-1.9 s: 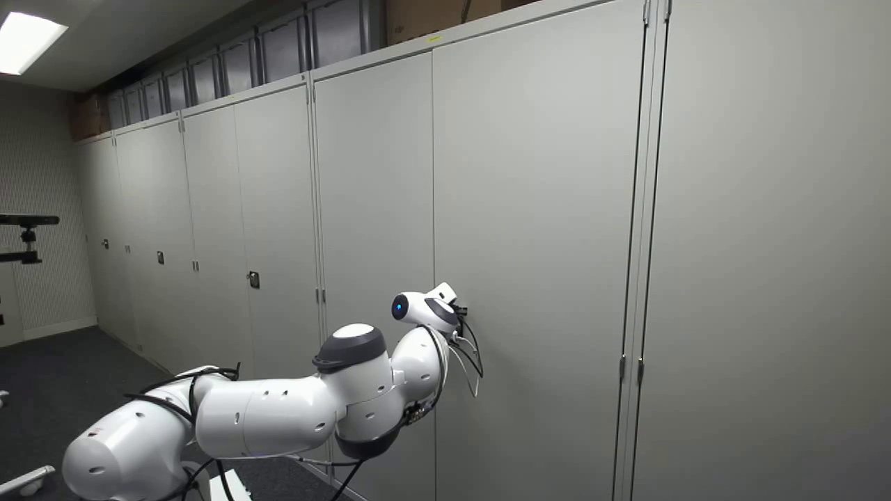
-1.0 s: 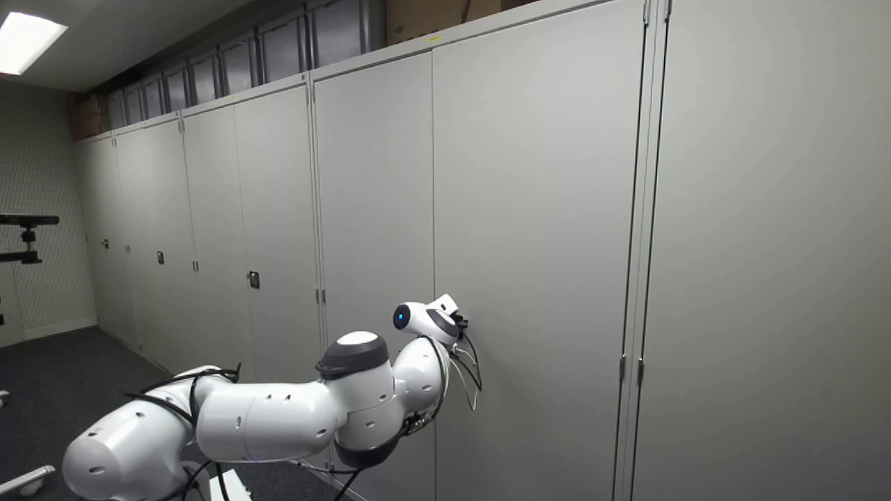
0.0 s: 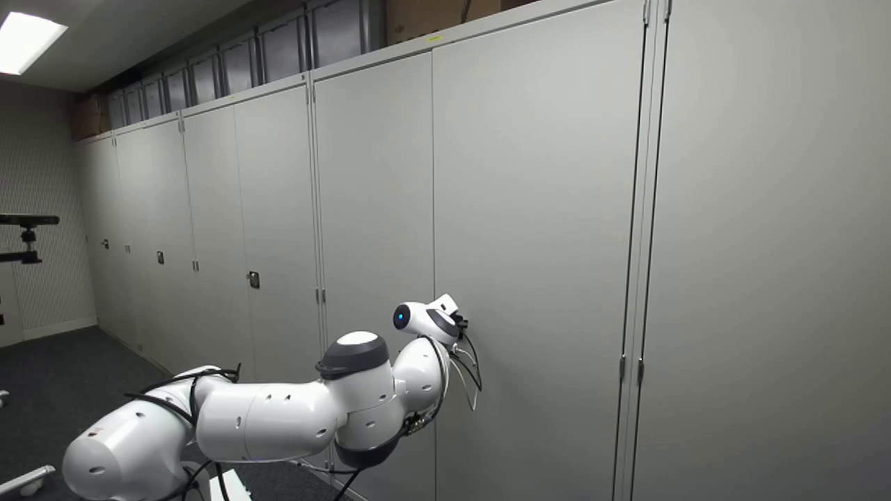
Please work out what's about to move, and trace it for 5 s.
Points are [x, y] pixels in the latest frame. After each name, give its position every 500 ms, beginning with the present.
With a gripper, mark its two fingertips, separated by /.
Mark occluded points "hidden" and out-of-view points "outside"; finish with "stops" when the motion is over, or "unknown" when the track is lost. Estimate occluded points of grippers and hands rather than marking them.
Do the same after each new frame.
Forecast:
gripper: [463, 324]/[463, 324] [463, 324]/[463, 324] [463, 324]/[463, 324] [463, 324]/[463, 324] [463, 324]/[463, 324] [463, 324]/[463, 324] [463, 324]/[463, 324] [463, 324]/[463, 324] [463, 324]/[463, 324] [459, 328]/[458, 328] [442, 329]/[442, 329]

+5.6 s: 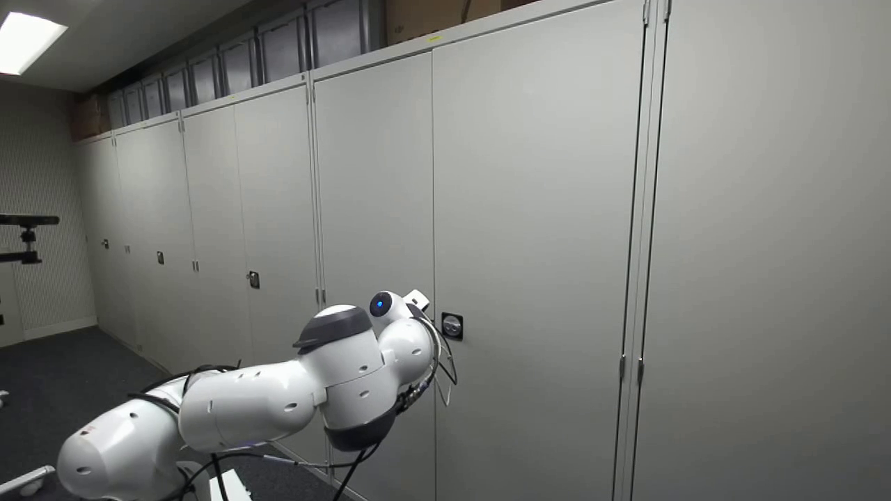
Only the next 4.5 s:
gripper: [424, 330]/[424, 330] [407, 330]/[407, 330] [392, 326]/[392, 326] [381, 330]/[381, 331] [378, 326]/[378, 326] [370, 319]/[370, 319] [366, 312]/[365, 313] stops

